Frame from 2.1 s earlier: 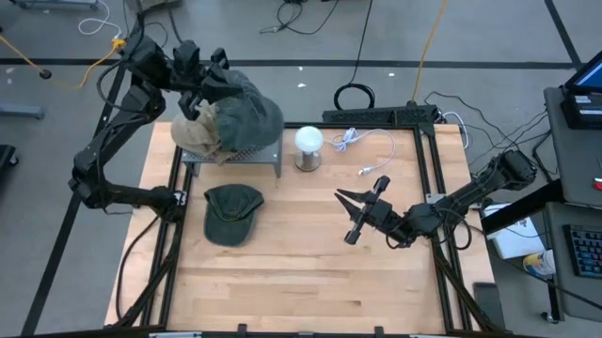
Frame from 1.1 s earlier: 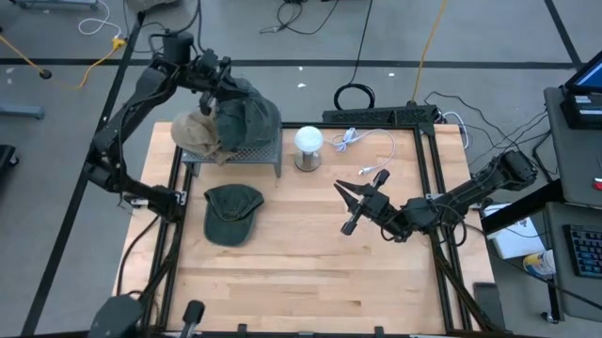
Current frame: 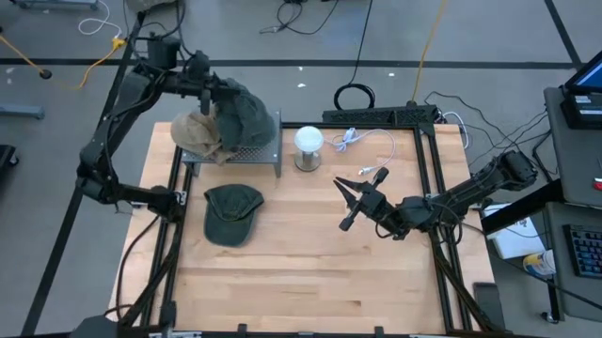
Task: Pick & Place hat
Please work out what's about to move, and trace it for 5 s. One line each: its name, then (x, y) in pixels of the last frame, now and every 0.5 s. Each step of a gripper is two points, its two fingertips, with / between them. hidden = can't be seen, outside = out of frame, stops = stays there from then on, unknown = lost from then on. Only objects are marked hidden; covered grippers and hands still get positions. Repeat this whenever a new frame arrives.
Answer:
robot's left gripper: (238, 90)/(238, 91) (256, 94)/(256, 94) (245, 102)/(245, 103) (225, 100)/(226, 100) (219, 110)/(220, 110) (219, 110)/(221, 110) (208, 105)/(215, 106) (213, 66)/(219, 70) (231, 86)/(238, 89) (241, 104)/(248, 108) (232, 88)/(239, 92)

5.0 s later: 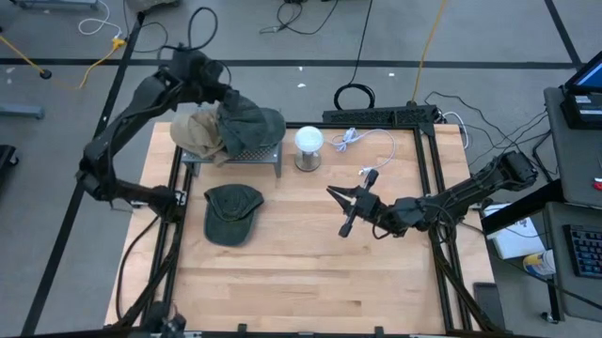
dark green baseball cap: (232, 214) (232, 214) (232, 214) (232, 214) (232, 214) (232, 214) (232, 214) (232, 214) (232, 214) (238, 214) (255, 206)
robot's left gripper: (232, 88)/(239, 92) (225, 102)/(232, 106) (227, 142)/(234, 147) (234, 173)/(241, 175) (228, 210)/(238, 213) (221, 221)/(231, 225) (233, 225)/(243, 230) (239, 229)/(248, 233) (237, 228)/(246, 232) (238, 235)/(239, 235) (244, 232)/(245, 232)
robot's right gripper: (327, 188)/(328, 187) (327, 189)/(327, 188) (324, 196)/(327, 189) (324, 199)/(327, 191) (321, 209)/(323, 201) (321, 215)/(323, 207) (322, 219)/(324, 210) (322, 219)/(324, 211) (323, 222)/(324, 214) stops

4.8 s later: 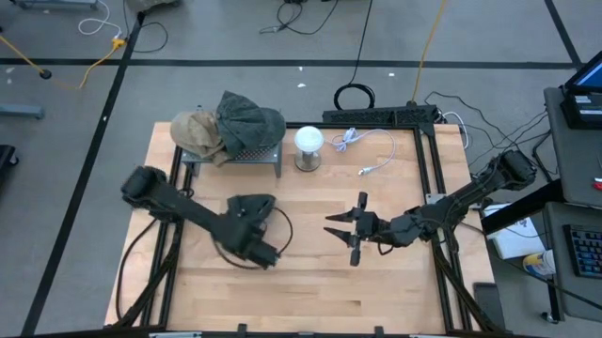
dark green baseball cap: (247, 215) (265, 192) (268, 167) (262, 175) (259, 167) (276, 137) (304, 129) (308, 124) (305, 135) (307, 161) (312, 188)
robot's left gripper: (241, 236)/(241, 236) (249, 218)/(249, 218) (249, 194)/(250, 195) (243, 201)/(243, 202) (227, 191)/(227, 192) (255, 166)/(255, 167) (288, 159)/(288, 160) (294, 156)/(293, 159) (285, 162)/(280, 173) (254, 153)/(251, 164) (261, 171)/(258, 177)
robot's right gripper: (324, 227)/(325, 219) (324, 225)/(326, 216) (324, 222)/(326, 211) (323, 215)/(325, 198) (324, 187)/(325, 170) (332, 167)/(324, 148) (335, 169)/(324, 151) (331, 155)/(330, 155) (340, 147)/(340, 147) (347, 178)/(347, 178) (350, 193)/(350, 193)

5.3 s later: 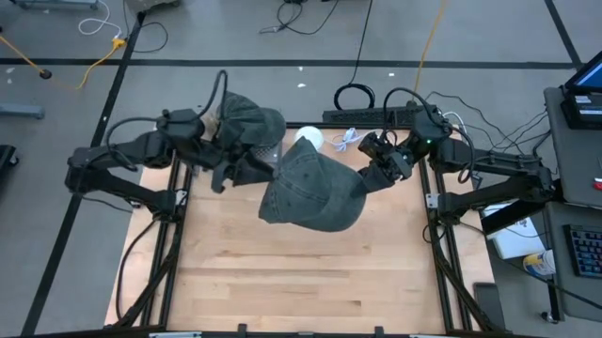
dark green baseball cap: (313, 190) (314, 191) (313, 188) (309, 170) (288, 145) (267, 122) (263, 114) (256, 113) (256, 115) (252, 118) (250, 122)
robot's left gripper: (276, 173)/(273, 179) (276, 183)/(270, 188) (275, 186)/(274, 187) (268, 162)/(268, 162) (254, 139)/(254, 139) (252, 104)/(252, 104) (263, 88)/(263, 88) (258, 88)/(258, 88) (249, 92)/(249, 92) (233, 102)/(233, 102) (224, 115)/(224, 115)
robot's right gripper: (351, 194)/(351, 194) (353, 196)/(353, 196) (353, 196)/(352, 196) (361, 190)/(356, 189) (399, 198)/(390, 197) (394, 194)/(386, 192) (386, 195)/(378, 193) stops

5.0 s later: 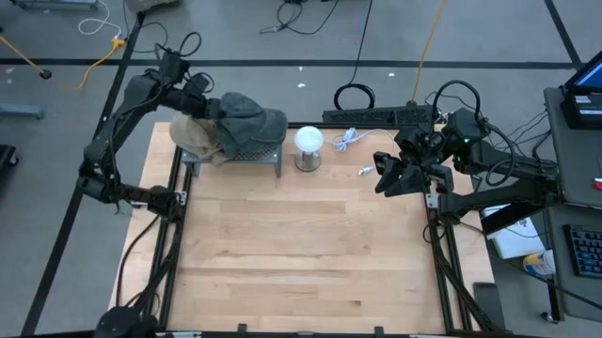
robot's left gripper: (224, 116)/(225, 116) (224, 113)/(227, 113) (216, 110)/(220, 110) (205, 118)/(208, 120) (164, 138)/(166, 144) (170, 143)/(172, 150) (181, 140)/(182, 147) (145, 129)/(152, 131) (162, 138)/(169, 140) (171, 123)/(177, 125) (185, 124)/(191, 125)
robot's right gripper: (384, 193)/(377, 191) (384, 192)/(376, 189) (383, 190)/(376, 188) (382, 190)/(374, 186) (357, 184)/(355, 178) (366, 173)/(367, 167) (373, 164)/(375, 159) (369, 167)/(371, 162) stops

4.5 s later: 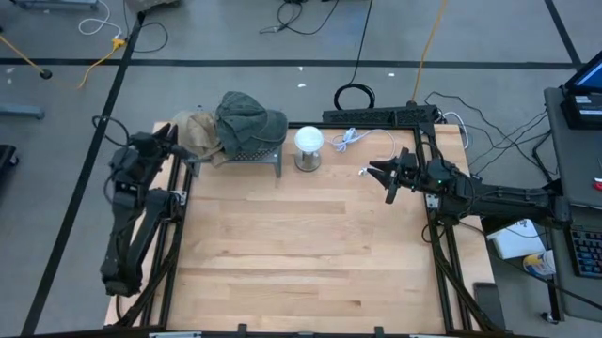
robot's left gripper: (171, 123)/(177, 125) (185, 124)/(191, 125) (198, 130)/(203, 132) (187, 126)/(193, 127) (186, 121)/(192, 123) (189, 126)/(193, 131) (200, 138)/(202, 144) (218, 152)/(220, 159) (227, 161)/(229, 168) (234, 173)/(235, 179) (239, 180)/(240, 186)

